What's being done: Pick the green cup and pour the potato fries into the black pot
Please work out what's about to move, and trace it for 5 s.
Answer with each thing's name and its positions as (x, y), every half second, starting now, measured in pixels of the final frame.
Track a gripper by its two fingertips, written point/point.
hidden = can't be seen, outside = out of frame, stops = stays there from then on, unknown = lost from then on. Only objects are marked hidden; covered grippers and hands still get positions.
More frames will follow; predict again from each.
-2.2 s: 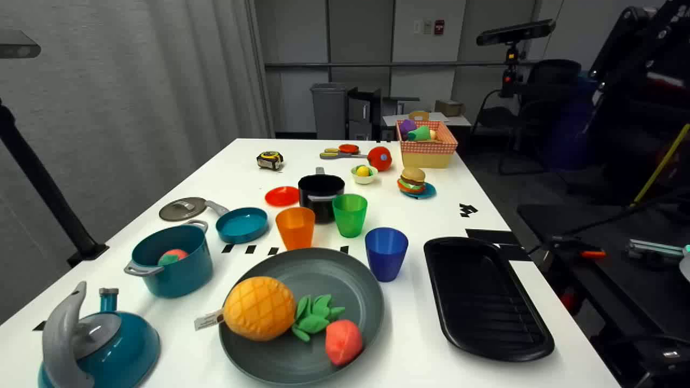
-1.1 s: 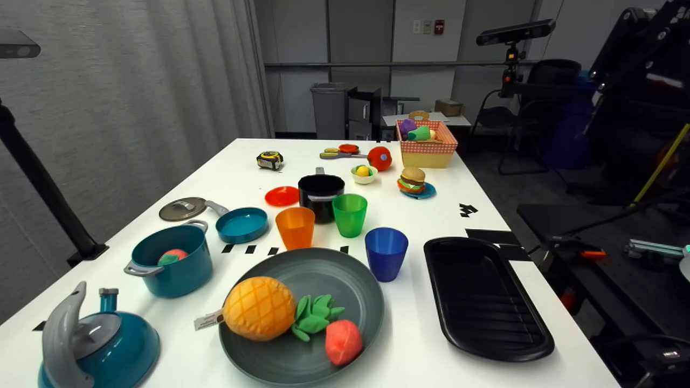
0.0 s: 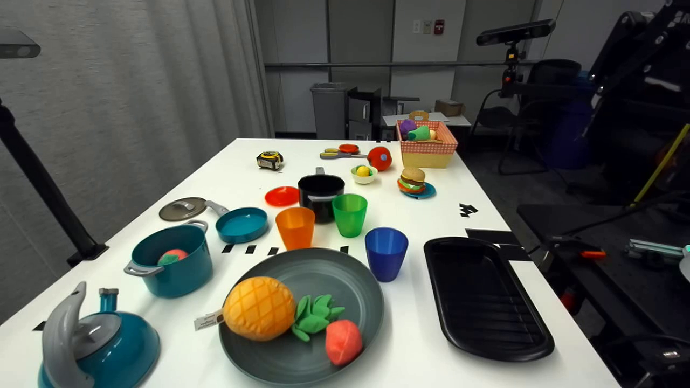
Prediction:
gripper: (596, 138)/(668, 185) (518, 131)/(540, 155) (520, 133)/(544, 159) (521, 133)/(544, 160) (496, 131)/(504, 153) (472, 133)/(473, 154) (466, 135)/(465, 155) (436, 164)/(432, 191) (404, 180)/(394, 207) (404, 164)/(390, 187) (404, 165)/(390, 188)

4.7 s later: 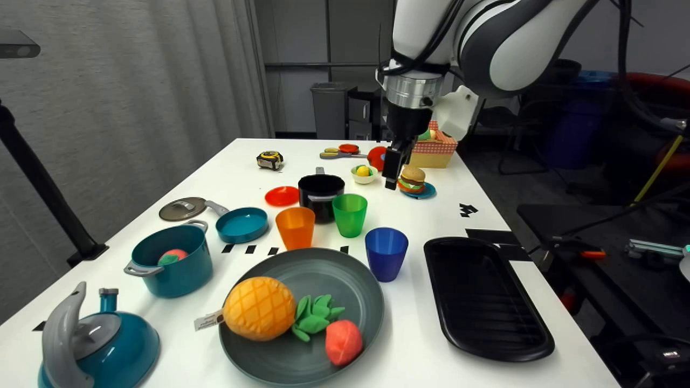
green cup: (349, 214) (349, 214) (349, 214) (349, 214) (348, 213) (346, 207) (349, 195) (357, 169) (357, 135) (344, 121) (330, 136)
gripper: (404, 164)/(390, 187) (400, 167)/(388, 191) (383, 184)/(374, 209) (370, 192)/(365, 219) (361, 197)/(356, 223) (353, 200)/(348, 221) (354, 191)/(350, 211) (368, 161)/(362, 180) (369, 128)/(363, 146) (353, 105)/(349, 125) (334, 126)/(336, 149)

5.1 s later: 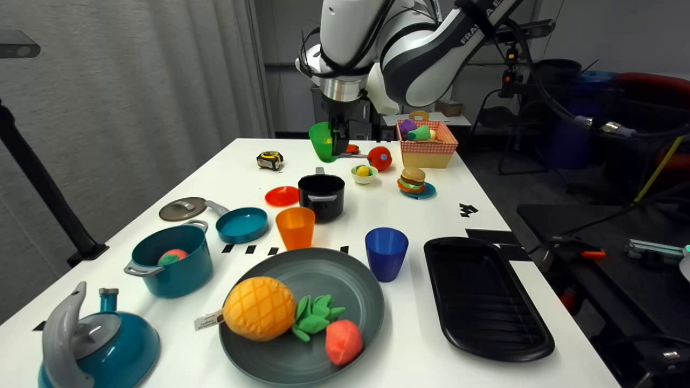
green cup: (327, 141) (333, 142) (334, 145) (329, 151) (318, 145) (315, 134) hidden hidden hidden hidden (325, 119)
yellow potato fries: (329, 143) (334, 145) (335, 148) (330, 156) (320, 156) hidden hidden hidden hidden hidden hidden
gripper: (332, 129)/(336, 152) (336, 128)/(345, 152) (337, 127)/(350, 150) (326, 139)/(343, 161) (314, 131)/(332, 153) (312, 120)/(332, 140) (313, 124)/(334, 143) (318, 123)/(341, 141) (319, 118)/(342, 135) (318, 110)/(342, 126) (314, 104)/(338, 120)

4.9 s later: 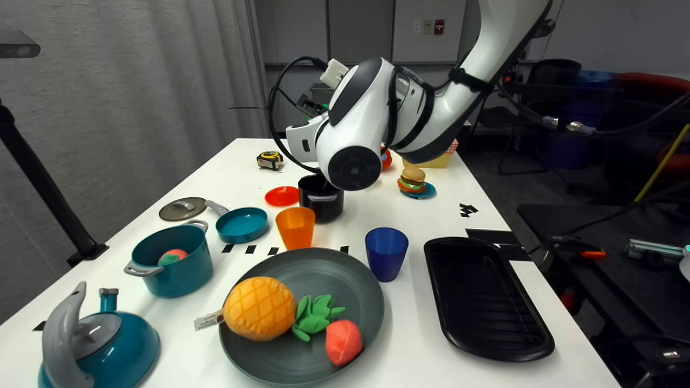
green cup: (326, 120) (323, 113) (320, 106) (317, 98) (314, 90) (313, 87) (319, 92) (329, 100) (340, 109) (351, 141) (344, 180)
gripper: (314, 104)/(338, 120) (312, 97)/(336, 114) (309, 87)/(333, 103) (305, 80)/(330, 96) (304, 71)/(330, 87) (302, 69)/(328, 85) (306, 66)/(331, 84) (320, 64)/(341, 88) (340, 90)/(356, 116) (356, 124)/(364, 150) (355, 164)/(354, 188)

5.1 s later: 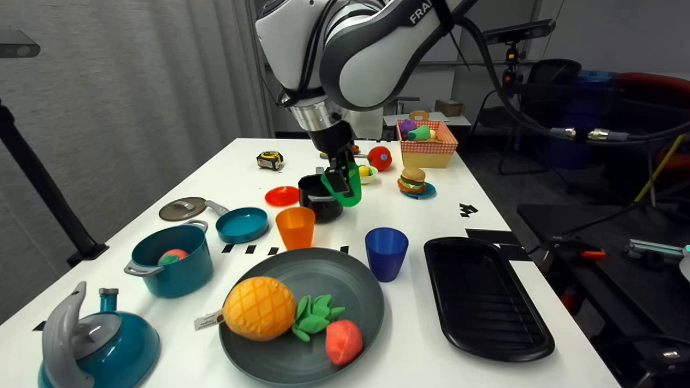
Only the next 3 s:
green cup: (343, 185) (319, 210) (317, 218) (323, 222) stops
orange cup: (295, 228) (286, 232) (277, 235) stops
gripper: (353, 169)/(350, 193) (330, 199)/(317, 219) (330, 212)/(316, 230) (338, 208)/(319, 229) (332, 198)/(313, 219) (325, 176)/(305, 196) (333, 155)/(314, 174)

